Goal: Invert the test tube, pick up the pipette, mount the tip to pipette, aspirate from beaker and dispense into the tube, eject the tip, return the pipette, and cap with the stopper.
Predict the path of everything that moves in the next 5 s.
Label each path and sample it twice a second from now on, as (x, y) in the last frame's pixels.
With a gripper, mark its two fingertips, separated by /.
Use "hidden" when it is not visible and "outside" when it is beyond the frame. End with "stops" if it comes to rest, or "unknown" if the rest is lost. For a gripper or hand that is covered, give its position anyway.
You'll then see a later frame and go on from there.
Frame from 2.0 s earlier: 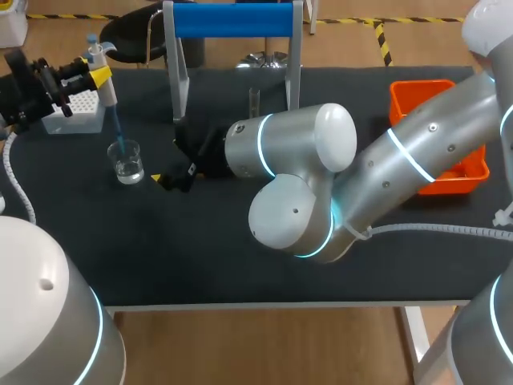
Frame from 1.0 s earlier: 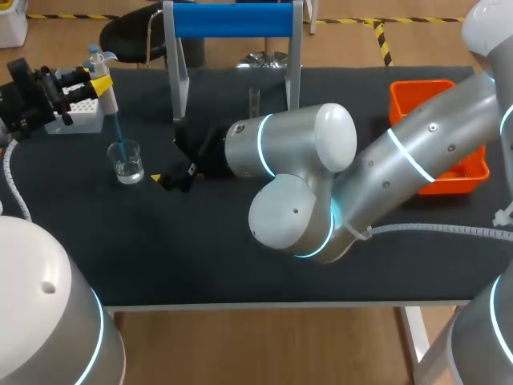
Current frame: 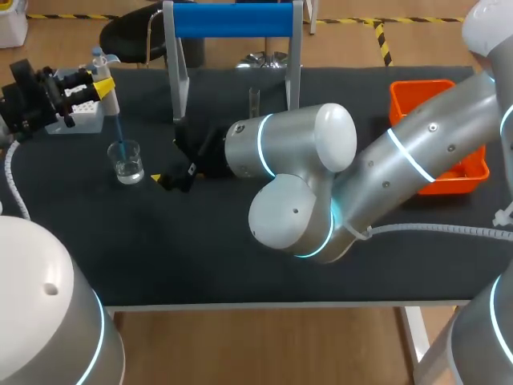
robot's right gripper: (153, 178)/(172, 146) (153, 178)/(172, 146) (153, 178)/(172, 146) (153, 178)/(172, 146) (153, 178)/(172, 146) (154, 171)/(172, 138) (152, 143)/(171, 107) (149, 130)/(165, 93) (142, 113)/(153, 76) (136, 94)/(141, 59) (123, 67)/(124, 54)

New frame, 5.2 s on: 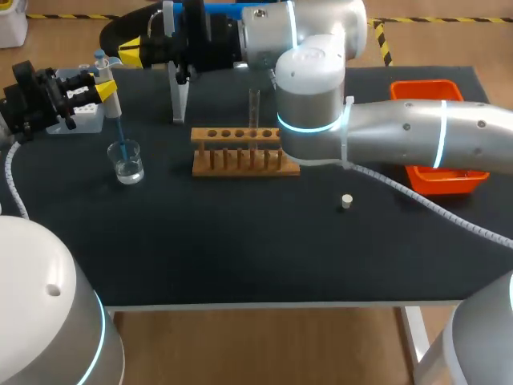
robot's right gripper: (117, 57)/(118, 54) (100, 50)/(100, 50) (89, 44)/(89, 44) (84, 42)/(84, 42) (83, 45)/(83, 45) (82, 46)/(82, 46) (83, 53)/(83, 53) (85, 60)/(85, 60) (82, 45)/(82, 45) (97, 37)/(99, 22) (149, 54)/(153, 24)

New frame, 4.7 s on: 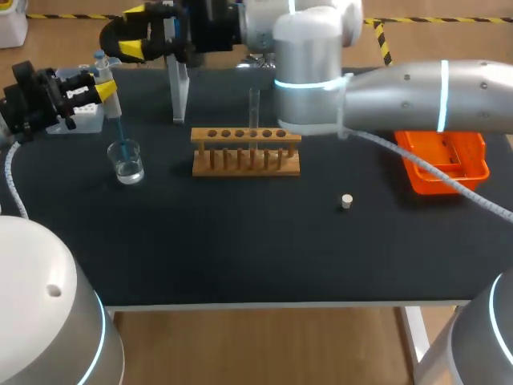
robot's right gripper: (116, 45)/(119, 20) (171, 58)/(173, 27) (217, 65)/(219, 35) (242, 83)/(242, 52) (253, 97)/(253, 66) (256, 109)/(254, 80) (250, 118)/(248, 90) (245, 125)/(243, 98) (242, 123)/(242, 95) (238, 124)/(239, 96) (237, 126)/(238, 98)

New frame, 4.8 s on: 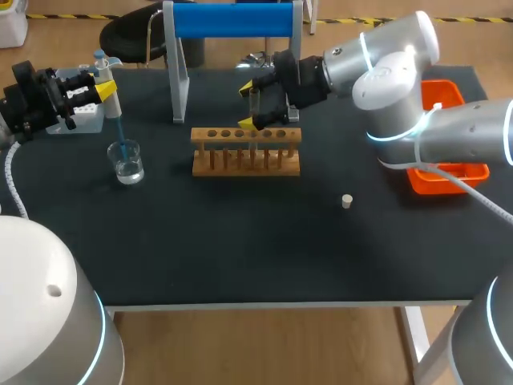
white and blue pipette: (110, 99) (110, 99) (110, 99) (110, 99) (110, 97) (110, 86) (120, 69) (141, 52) (157, 39) (157, 39) (163, 35)
robot's left gripper: (110, 74)/(114, 81) (110, 74)/(114, 81) (110, 74)/(114, 81) (110, 74)/(114, 81) (109, 73)/(113, 81) (111, 62)/(114, 70) (122, 34)/(126, 42) (161, 5)/(164, 13) stops

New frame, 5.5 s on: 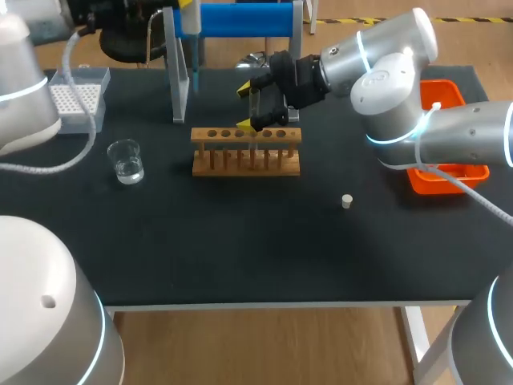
white and blue pipette: (190, 15) (230, 3) (245, 0) (248, 1) (252, 5) (253, 8) (253, 11) (252, 14) (251, 17) stops

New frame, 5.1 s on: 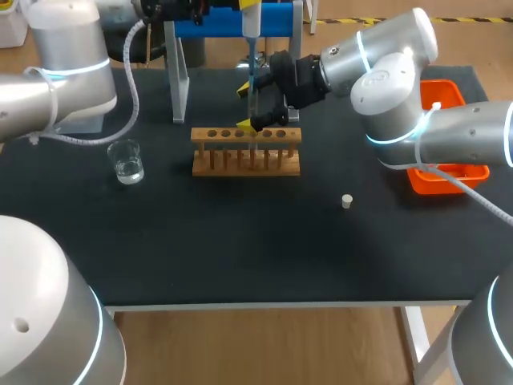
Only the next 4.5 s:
white and blue pipette: (251, 20) (253, 19) (253, 19) (252, 22) (252, 26) (252, 29) (252, 33) (252, 36) (251, 39) (252, 41)
robot's left gripper: outside outside outside outside outside outside/(262, 2) outside/(261, 5) (262, 2)/(261, 9) (261, 4)/(260, 12) (260, 7)/(259, 14)

